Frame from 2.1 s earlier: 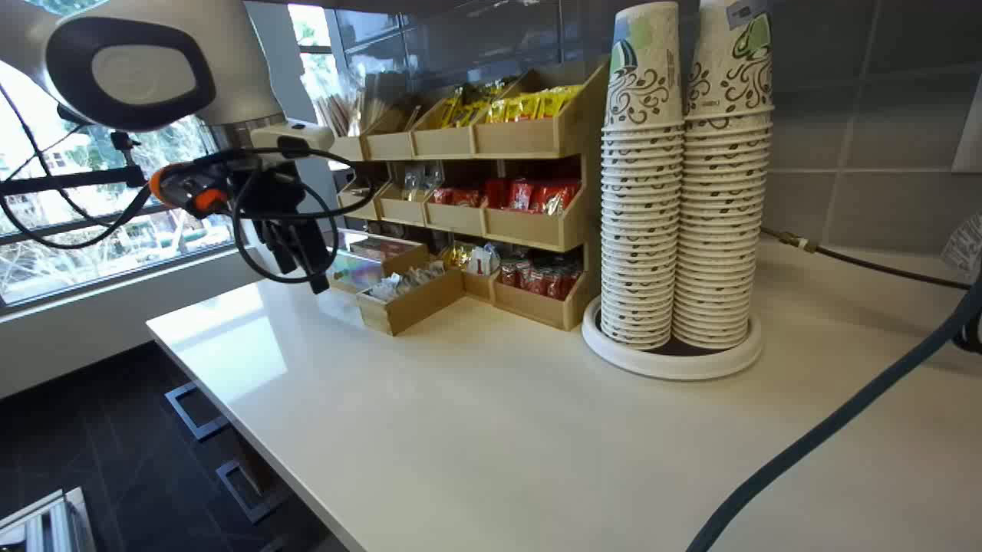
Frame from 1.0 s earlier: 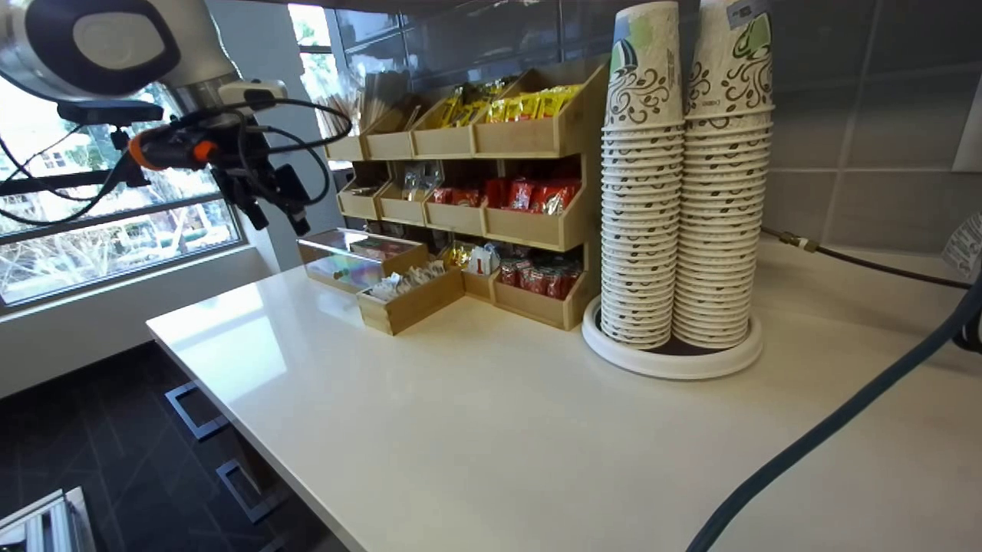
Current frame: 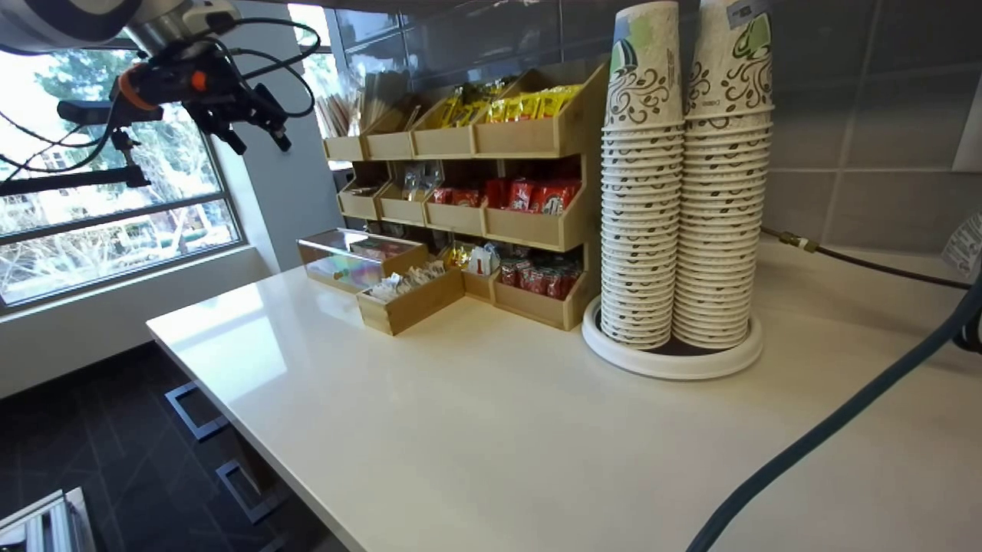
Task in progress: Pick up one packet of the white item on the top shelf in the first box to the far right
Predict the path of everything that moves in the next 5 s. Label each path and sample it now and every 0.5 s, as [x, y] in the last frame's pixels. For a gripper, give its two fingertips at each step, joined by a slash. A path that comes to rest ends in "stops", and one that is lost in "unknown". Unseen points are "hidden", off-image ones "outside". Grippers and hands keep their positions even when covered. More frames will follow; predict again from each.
gripper: [287, 148]/[246, 152] [285, 104]/[243, 109] [298, 66]/[258, 78] [321, 79]/[283, 88] [337, 79]/[300, 87] [351, 81]/[315, 89] [372, 83]/[337, 92] [373, 91]/[342, 98] [367, 94]/[354, 97] [363, 94]/[362, 94] [357, 73]/[357, 73]

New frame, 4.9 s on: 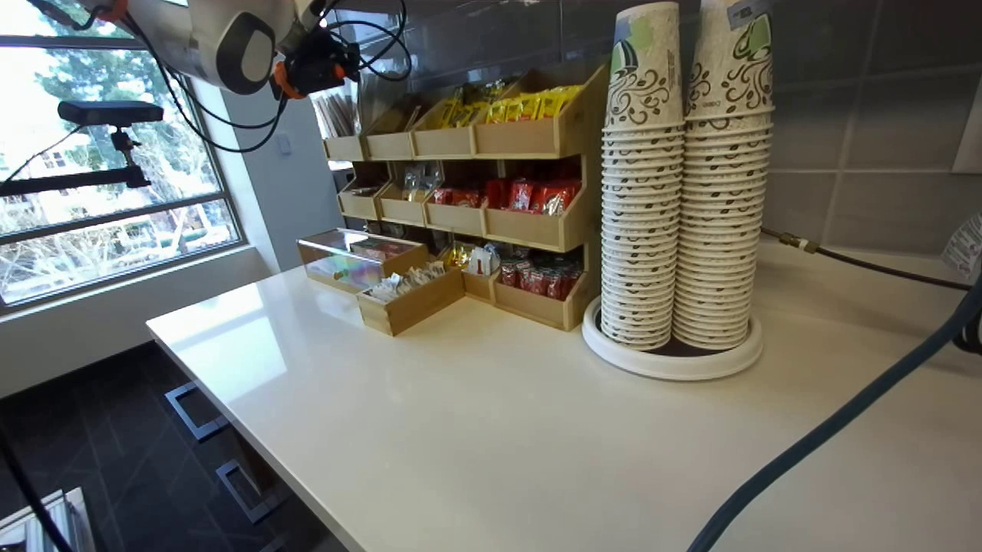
white plastic packet: [356, 106] [350, 105] [344, 106] [337, 119] [311, 143] [277, 190] [275, 199] [282, 248] [277, 287] [304, 319] [304, 319]
gripper: [357, 77]/[357, 77] [363, 57]/[363, 57] [348, 73]/[347, 73] [348, 84]/[348, 84] [322, 110]/[322, 110] [285, 160]/[284, 160] [282, 168]/[282, 168] [287, 221]/[286, 221] [276, 263]/[275, 263] [284, 275]/[257, 278] [288, 258]/[236, 262]

